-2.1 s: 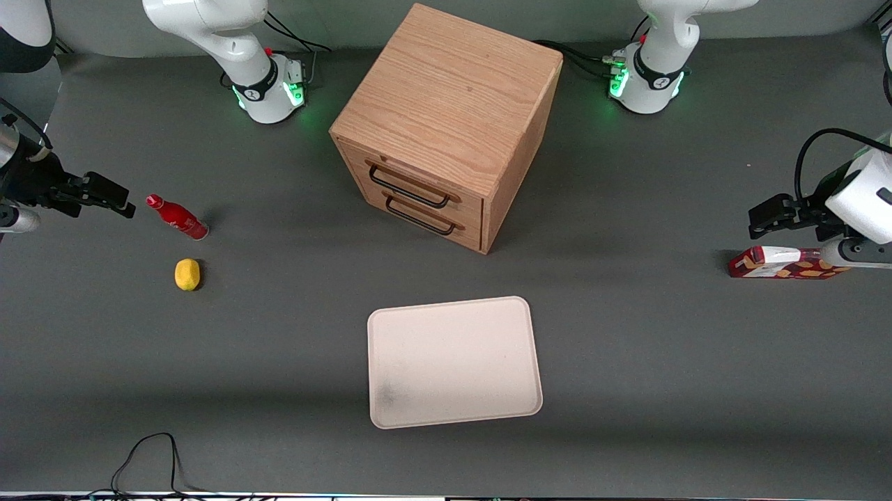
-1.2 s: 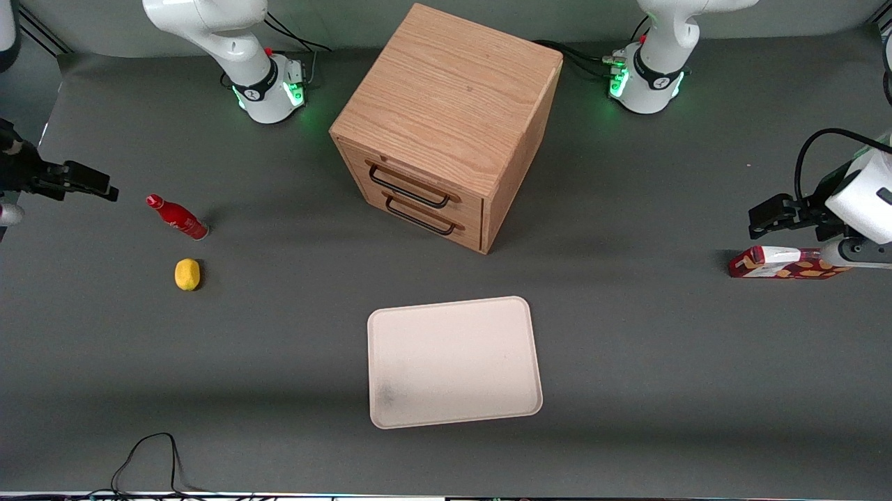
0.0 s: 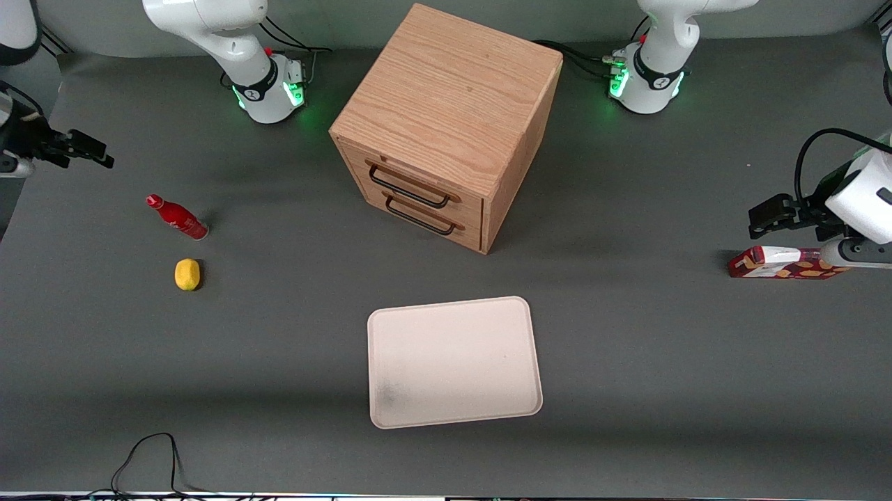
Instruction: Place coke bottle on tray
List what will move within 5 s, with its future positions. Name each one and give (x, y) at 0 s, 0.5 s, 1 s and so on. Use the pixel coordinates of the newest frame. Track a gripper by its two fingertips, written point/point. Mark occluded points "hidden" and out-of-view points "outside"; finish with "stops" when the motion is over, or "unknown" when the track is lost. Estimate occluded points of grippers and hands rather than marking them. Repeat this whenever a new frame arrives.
red coke bottle: (178, 217) (178, 217) (178, 217) (178, 217) (178, 218) (176, 218) (154, 214) (121, 224) (136, 263) (198, 307) (263, 338)
gripper: (70, 165)/(111, 165) (108, 188)/(146, 187) (125, 198)/(162, 196) (131, 203)/(167, 200) (139, 204)/(168, 201) (149, 205)/(161, 203) (132, 197)/(145, 196) (70, 194)/(86, 192) (94, 253)/(111, 251) (169, 299)/(185, 299) (272, 319)/(288, 321)

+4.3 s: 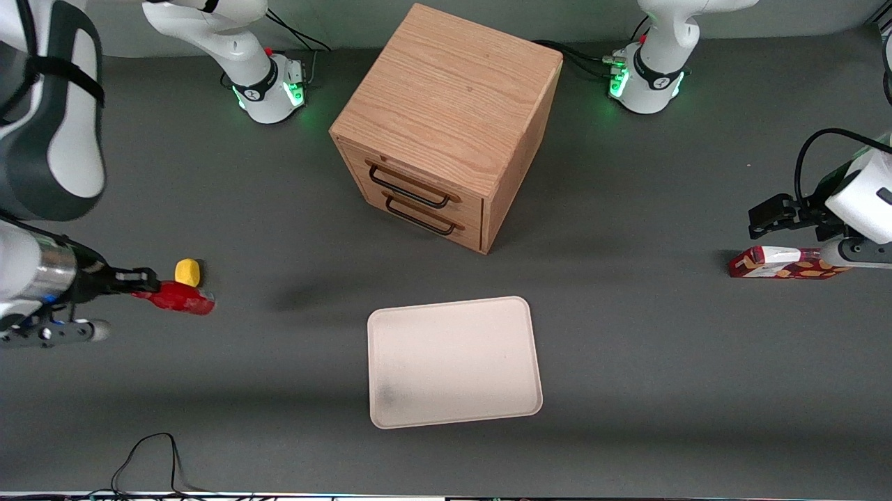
red coke bottle: (177, 298) (242, 328) (308, 358) (368, 386) (381, 389) (386, 391) (395, 399) stops
gripper: (142, 289)/(158, 287) (239, 311)/(255, 312) (319, 348)/(334, 350) (351, 370)/(366, 373) (364, 372)/(378, 375) (365, 372)/(383, 375) (353, 368)/(396, 375) (350, 363)/(393, 371) (314, 337)/(359, 346) (173, 271)/(221, 273) (109, 225)/(156, 226)

